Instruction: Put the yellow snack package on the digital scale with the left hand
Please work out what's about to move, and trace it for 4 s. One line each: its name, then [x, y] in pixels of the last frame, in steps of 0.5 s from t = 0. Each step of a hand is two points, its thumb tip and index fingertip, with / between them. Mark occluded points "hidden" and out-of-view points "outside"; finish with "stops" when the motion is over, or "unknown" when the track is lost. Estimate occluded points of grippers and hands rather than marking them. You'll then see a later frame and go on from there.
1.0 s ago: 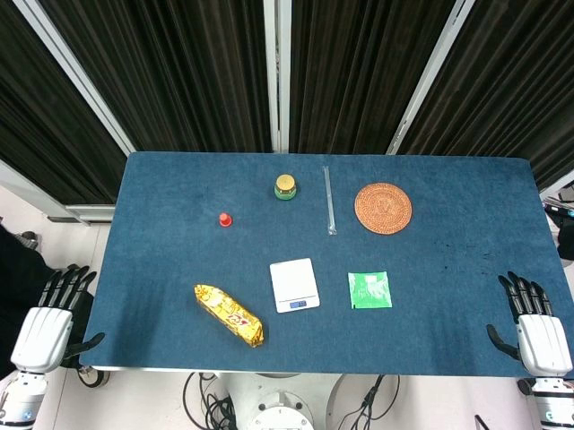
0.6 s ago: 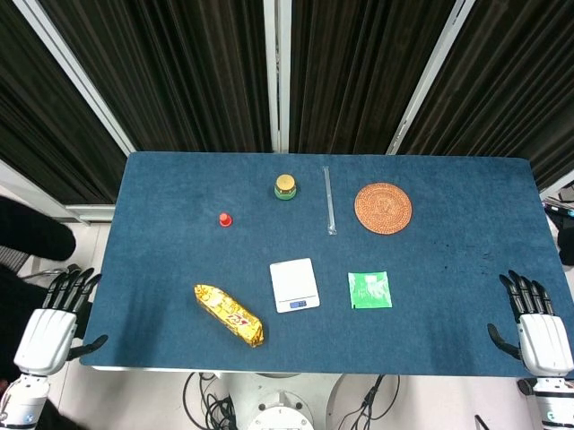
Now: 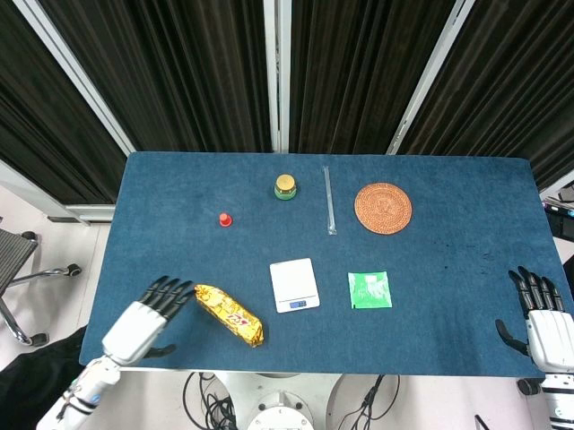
yellow snack package: [230, 315] [230, 315] [229, 316] [244, 311] [289, 293] [304, 282] [304, 277] stops
left robot hand: [174, 347]/[194, 292] [214, 344]/[243, 293] [221, 332]/[241, 304] [231, 323]/[254, 297] [277, 306]/[298, 279] [293, 296]/[314, 269] [297, 293]/[322, 252] [260, 290]/[283, 240] [129, 335]/[129, 277]
right robot hand: [498, 321]/[510, 271] [503, 321]/[518, 271] [506, 322]/[521, 273] [511, 323]/[526, 274] [518, 324]/[536, 275] [524, 326]/[545, 277] [525, 327]/[545, 279] [521, 326]/[542, 278] [504, 327]/[519, 279]

